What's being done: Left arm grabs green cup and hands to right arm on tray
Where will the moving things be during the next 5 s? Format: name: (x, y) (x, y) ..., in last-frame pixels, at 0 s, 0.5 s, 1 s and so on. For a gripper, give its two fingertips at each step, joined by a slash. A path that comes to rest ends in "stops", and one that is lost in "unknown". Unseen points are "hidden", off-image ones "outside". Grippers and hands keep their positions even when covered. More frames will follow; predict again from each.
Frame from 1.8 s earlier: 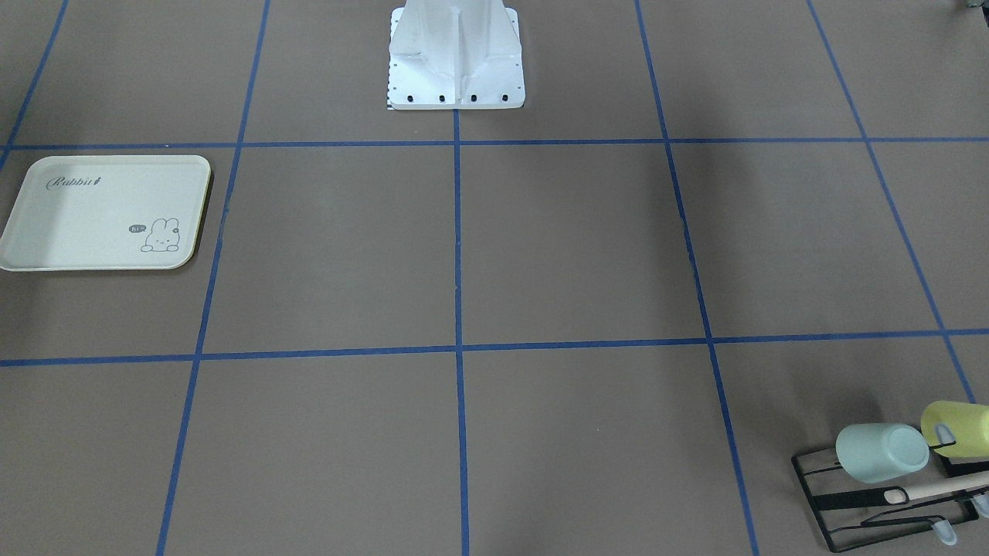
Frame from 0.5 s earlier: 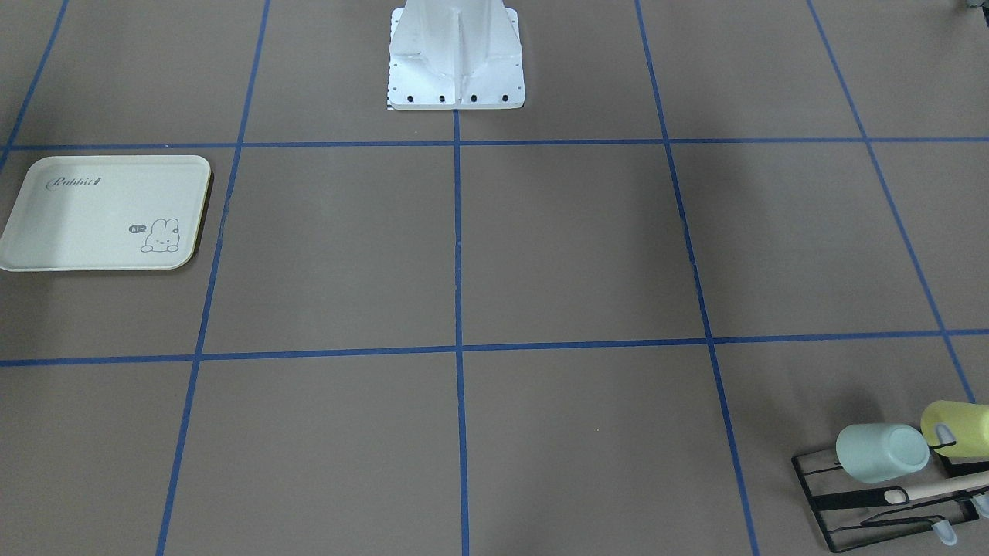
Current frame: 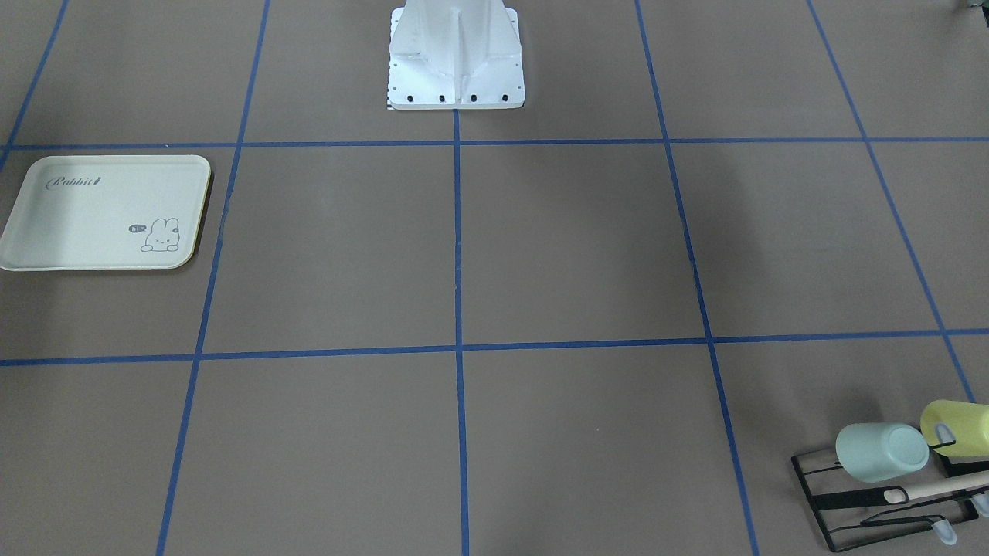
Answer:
robot's left gripper: outside outside/(980, 355) outside/(961, 427) (974, 449)/(906, 459) (936, 449)/(871, 460) (925, 451)/(861, 459) (923, 451)/(859, 459) (913, 450)/(851, 456) (916, 451)/(854, 455) (922, 453)/(862, 456) (912, 453)/(860, 455)

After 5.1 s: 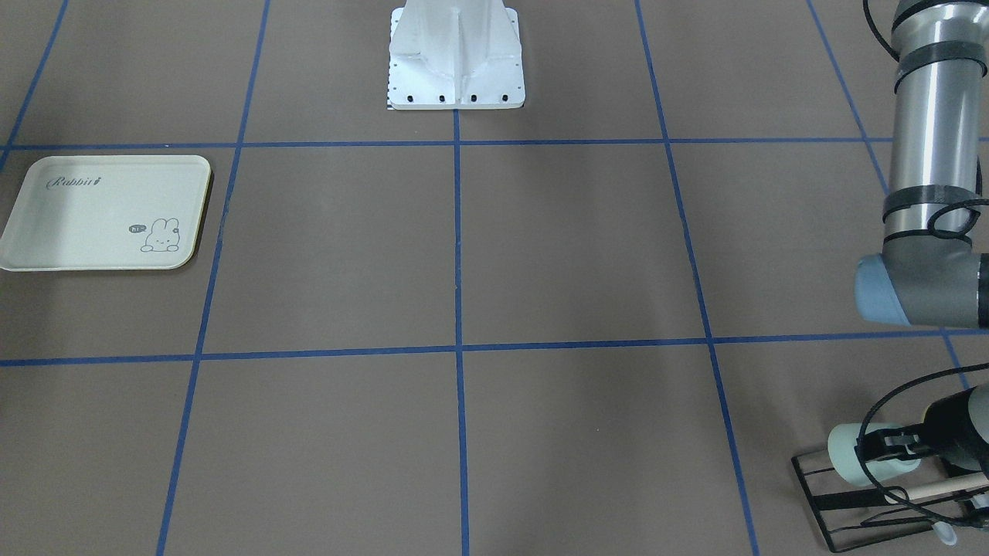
pale green cup: (873, 453) (879, 455) (897, 457) (917, 459) (909, 446) (899, 433) (856, 410) (793, 380) (749, 347) (697, 294) (644, 241)
robot's left gripper: (910, 453)/(860, 455) (913, 456)/(866, 457) (936, 461)/(887, 463) (959, 457)/(907, 459) (986, 440)/(932, 439) (976, 426)/(922, 421) (895, 414)/(847, 407) (817, 378)/(781, 369) (787, 356)/(756, 346) (723, 317)/(696, 304) (674, 261)/(652, 246)
robot's right gripper: outside outside outside outside outside outside outside (37, 283)/outside (138, 291)/(79, 299) (264, 252)/(221, 274) (332, 179)/(300, 217)

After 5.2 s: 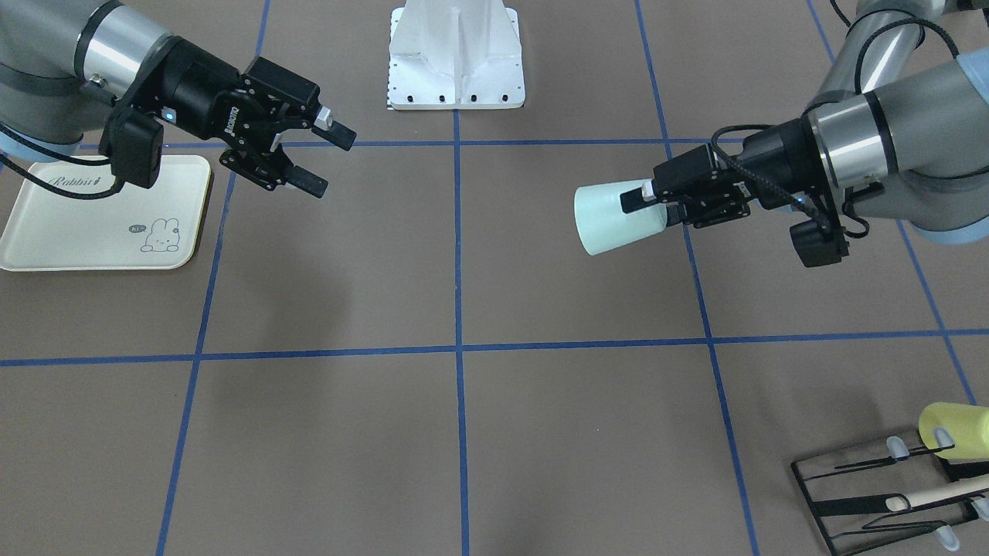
pale green cup: (620, 216) (597, 174) (575, 131) (542, 96) (512, 72) (499, 57) (486, 41) (481, 42) stops
robot's left gripper: (646, 224)/(625, 206) (603, 149)/(594, 120) (600, 132)/(602, 110) (553, 107)/(552, 88) (528, 83)/(523, 66) (516, 70)/(510, 52) (503, 53)/(497, 35) (497, 49)/(489, 31) stops
robot's right gripper: (353, 147)/(327, 191) (386, 102)/(368, 152) (403, 38)/(395, 99) outside/(455, 55) outside/(463, 50) outside/(464, 51) outside/(466, 49) outside/(467, 49) (467, 8)/(463, 60) (468, 7)/(464, 59) (475, 16)/(472, 51)

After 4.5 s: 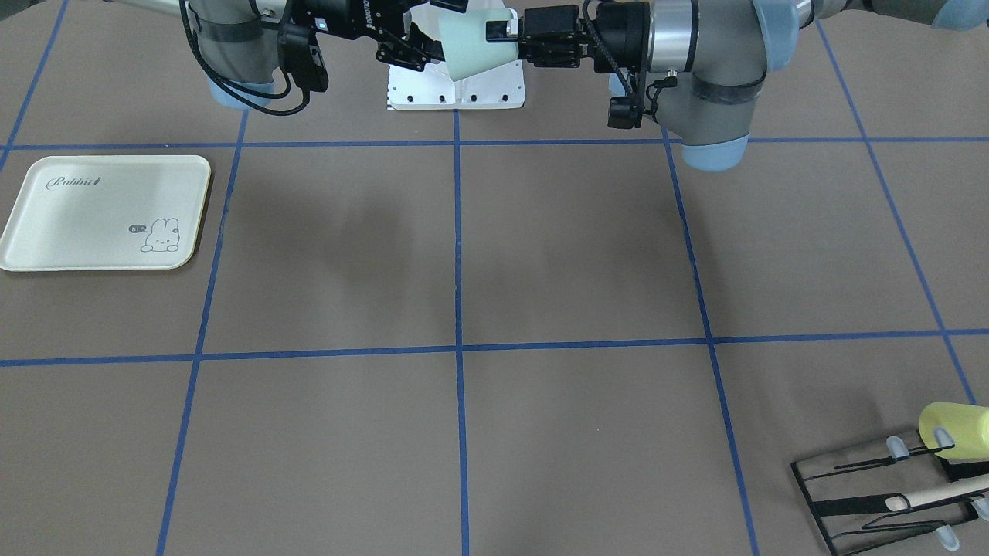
pale green cup: (479, 43) (478, 45) (478, 47) (477, 48) (477, 49) (478, 49) (478, 51) (475, 56) (430, 98) (378, 147) (307, 199)
robot's left gripper: (496, 49)/(488, 31) (497, 50)/(488, 32) (496, 50)/(488, 31) (496, 49)/(488, 30) (496, 48)/(488, 30) (496, 48)/(488, 30) (493, 46)/(485, 26) (499, 49)/(488, 19) (501, 51)/(490, 19) (506, 60)/(496, 27) (529, 114)/(512, 77)
robot's right gripper: (469, 7)/(465, 58) (475, 17)/(472, 50) (475, 20)/(471, 53) (475, 24)/(471, 55) (475, 27)/(471, 52) (472, 40)/(470, 52) (471, 43)/(470, 50) (470, 43)/(469, 48) (461, 49)/(461, 52) (408, 114)/(406, 117) (319, 193)/(317, 195)

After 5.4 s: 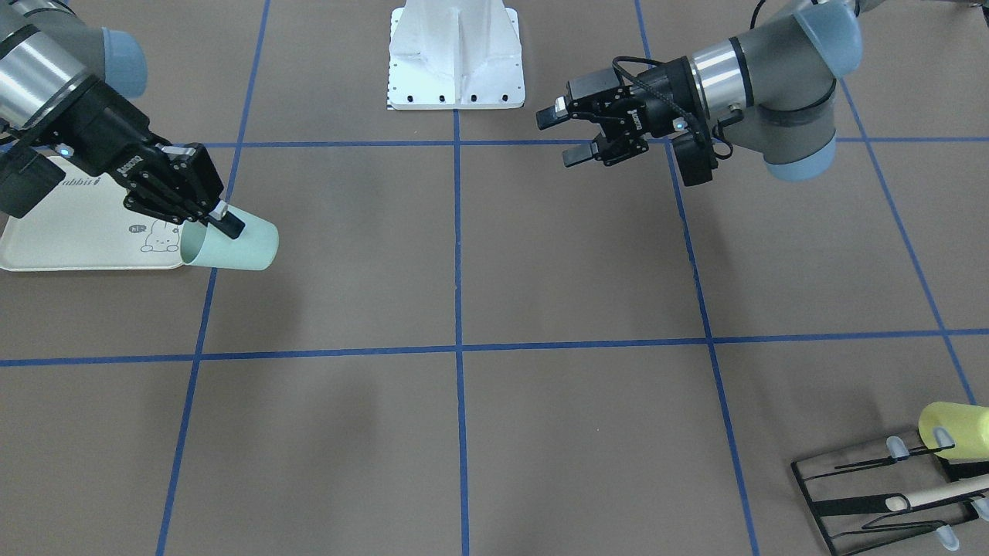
pale green cup: (230, 242) (126, 266) (55, 259) (51, 242) (63, 226) (73, 216) (81, 213) (88, 215) (95, 216) (101, 215) (104, 215)
robot's left gripper: (564, 159)/(541, 123) (669, 223)/(636, 188) (808, 262)/(765, 232) (925, 271)/(867, 245) (982, 260)/(921, 235) outside/(930, 227) stops
robot's right gripper: (241, 233)/(238, 235) (141, 258)/(138, 260) (73, 250)/(69, 252) (67, 244)/(62, 245) (90, 218)/(85, 219) (99, 207)/(95, 207) (111, 208)/(107, 209) (118, 210)/(114, 211) (125, 212)/(118, 214) (143, 206)/(102, 216) (114, 192)/(49, 209)

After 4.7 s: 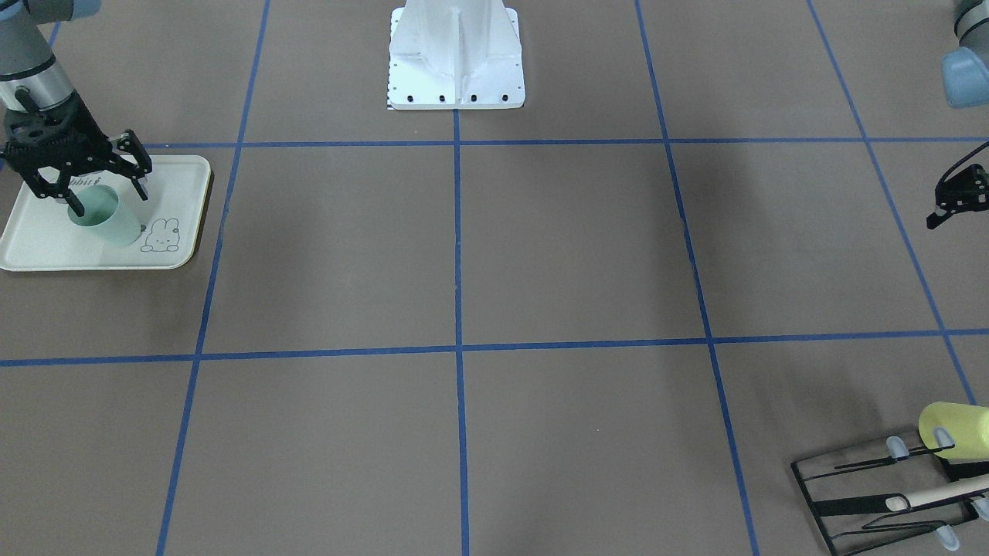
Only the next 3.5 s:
robot's left gripper: outside/(931, 227) outside/(938, 226) outside outside outside stops
robot's right gripper: (143, 200)/(90, 213) (82, 199)/(12, 218) outside outside outside stops

